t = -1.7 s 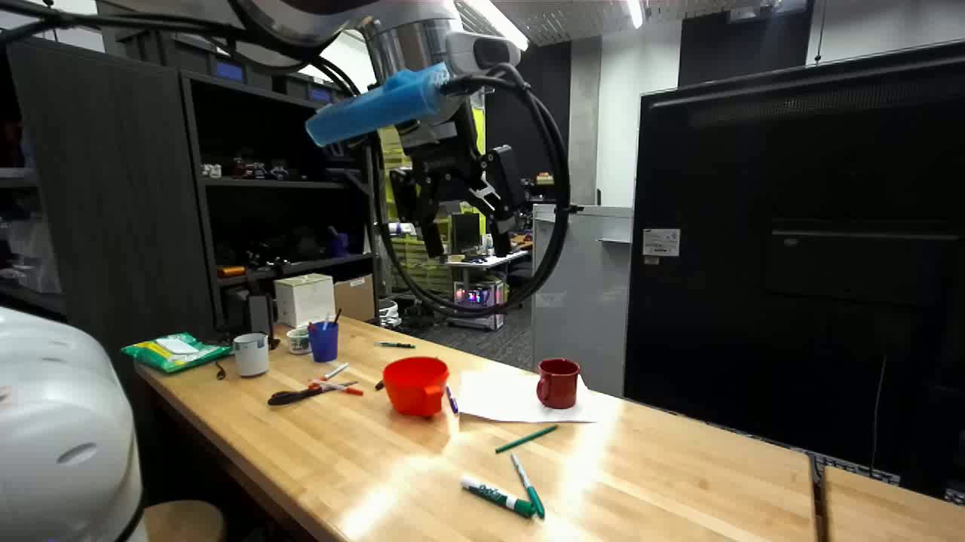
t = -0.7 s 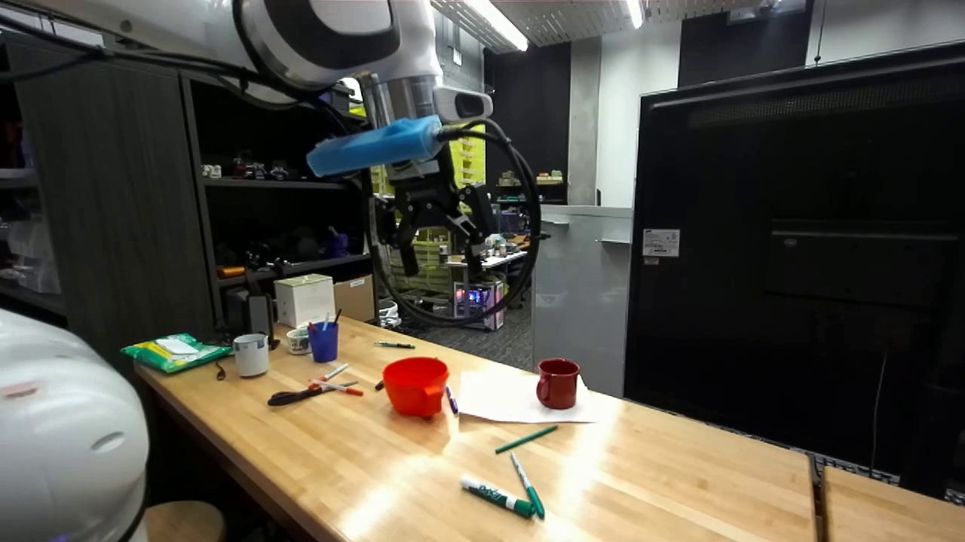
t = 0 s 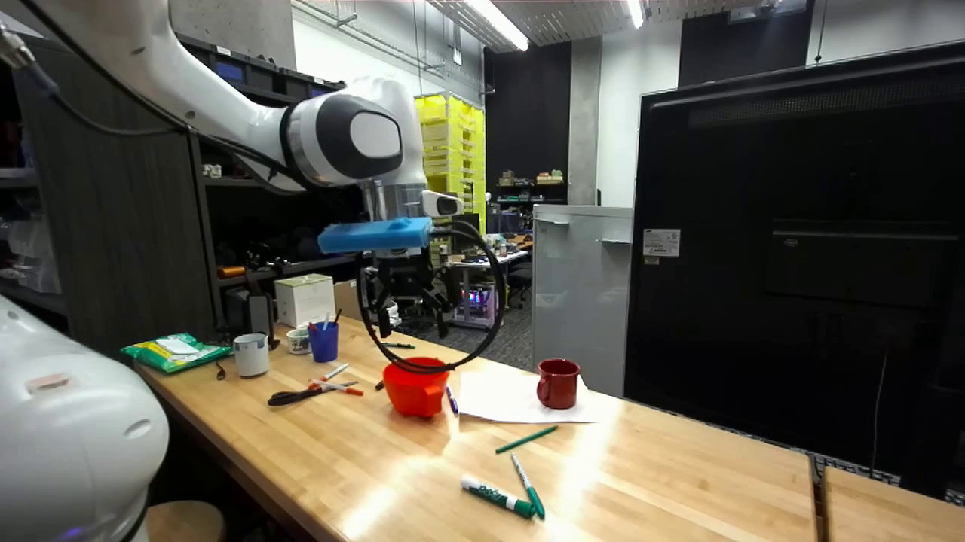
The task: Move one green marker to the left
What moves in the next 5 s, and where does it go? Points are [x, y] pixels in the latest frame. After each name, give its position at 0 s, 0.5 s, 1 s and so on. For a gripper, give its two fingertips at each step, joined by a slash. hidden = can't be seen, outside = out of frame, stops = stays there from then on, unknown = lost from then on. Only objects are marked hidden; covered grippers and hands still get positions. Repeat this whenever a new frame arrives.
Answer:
gripper: [444, 340]/[391, 339] [453, 364]/[397, 371] [452, 364]/[397, 371] [457, 385]/[398, 394] [471, 414]/[416, 428] [491, 425]/[445, 446] [502, 442]/[463, 464] [502, 453]/[465, 475] [497, 473]/[459, 494] [496, 485]/[459, 505] [493, 489]/[477, 498]

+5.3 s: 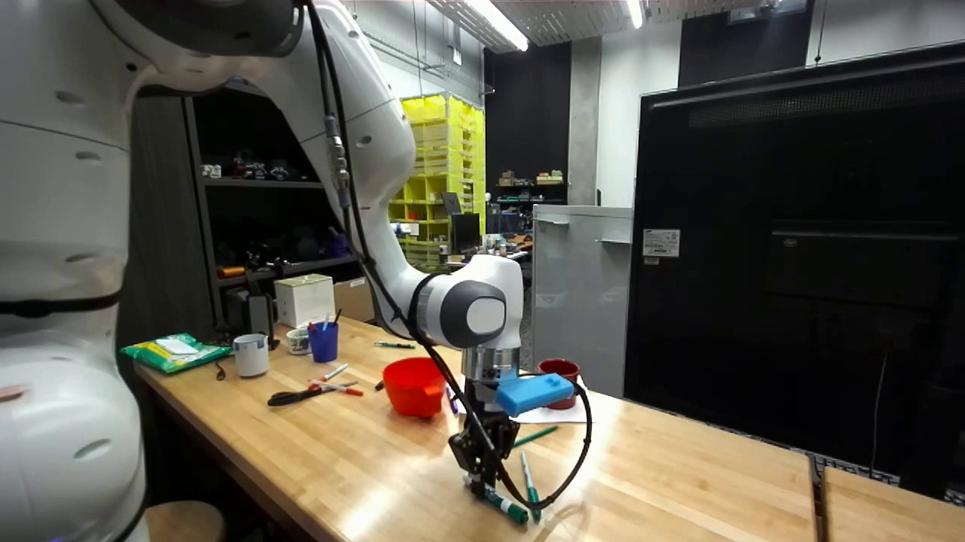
thick green Expo marker: [496, 500] [502, 485] [484, 391] [438, 316] [404, 299] [397, 303] [397, 303] [387, 312] [376, 323] [373, 337] [374, 343]
gripper: [489, 492]/[480, 496] [493, 482]/[485, 487] [479, 395]/[471, 399] [432, 315]/[426, 319] [398, 300]/[394, 304] [387, 306]/[383, 309] [388, 306]/[383, 309] [384, 308]/[380, 311] [368, 325]/[364, 328] [366, 336]/[363, 339] [368, 342]/[365, 345]

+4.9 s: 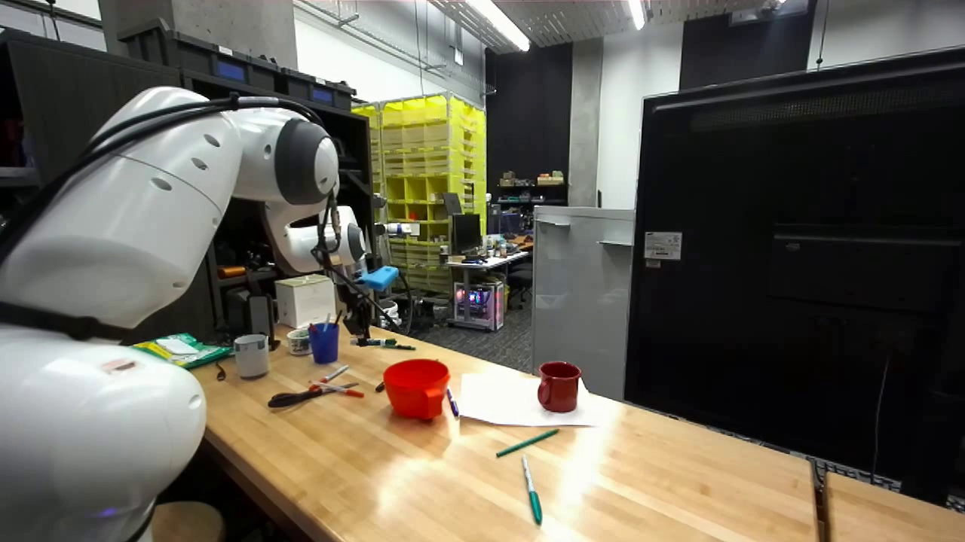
thick green Expo marker: [374, 342] [375, 351] [376, 361] stops
gripper: [367, 341]/[365, 344] [371, 350]/[369, 353] [373, 355]/[369, 360] [374, 344]/[365, 356] [367, 348]/[361, 356] [363, 370]/[363, 370] [362, 374]/[362, 374] [362, 374]/[362, 374] [362, 371]/[362, 372] stops

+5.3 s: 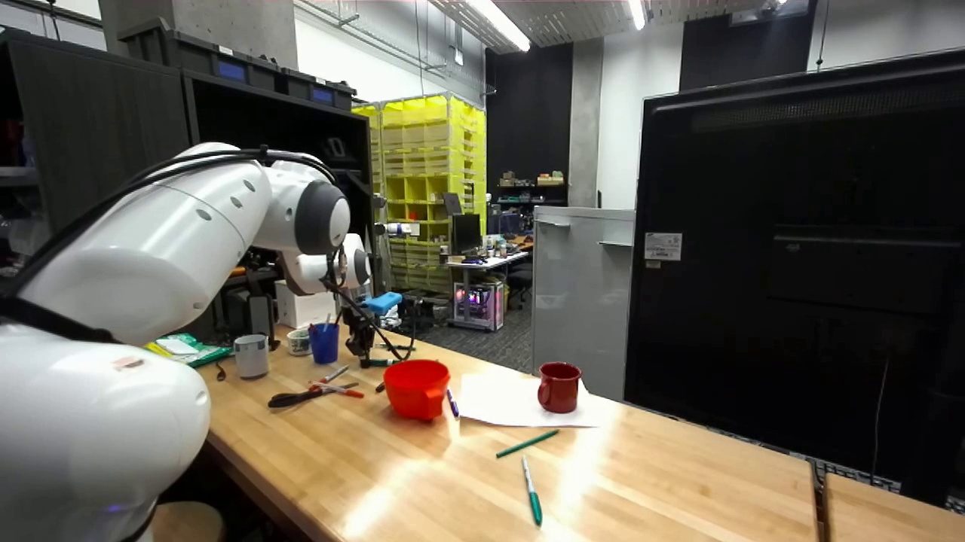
gripper: [367, 364]/[367, 364] [369, 362]/[369, 362] [371, 358]/[371, 358] [373, 339]/[373, 340] [367, 315]/[367, 315] [359, 308]/[359, 308] [367, 317]/[365, 318] [361, 300]/[354, 308] [399, 280]/[376, 291] [455, 277]/[421, 287] [458, 279]/[423, 289]

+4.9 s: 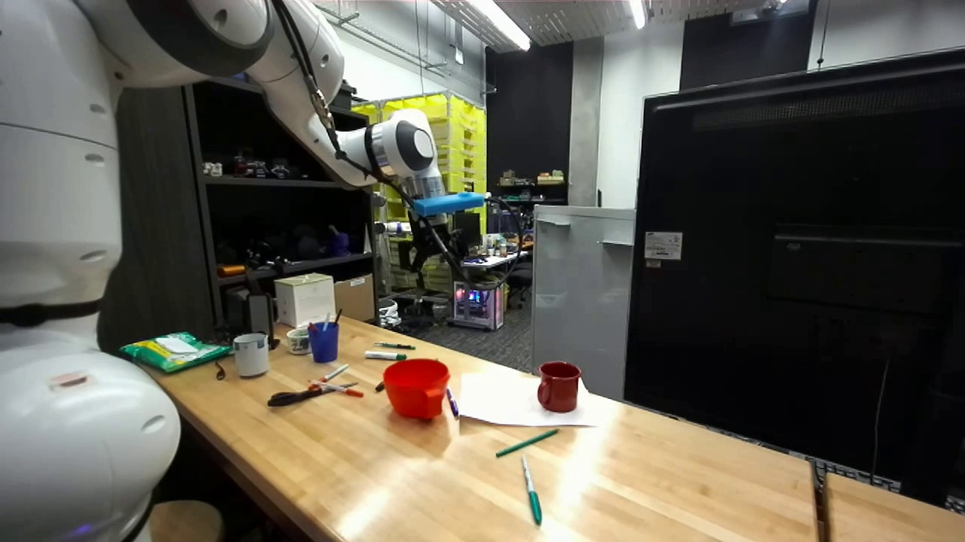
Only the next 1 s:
gripper: [459, 279]/[424, 289] [451, 285]/[417, 293] [443, 290]/[405, 296]

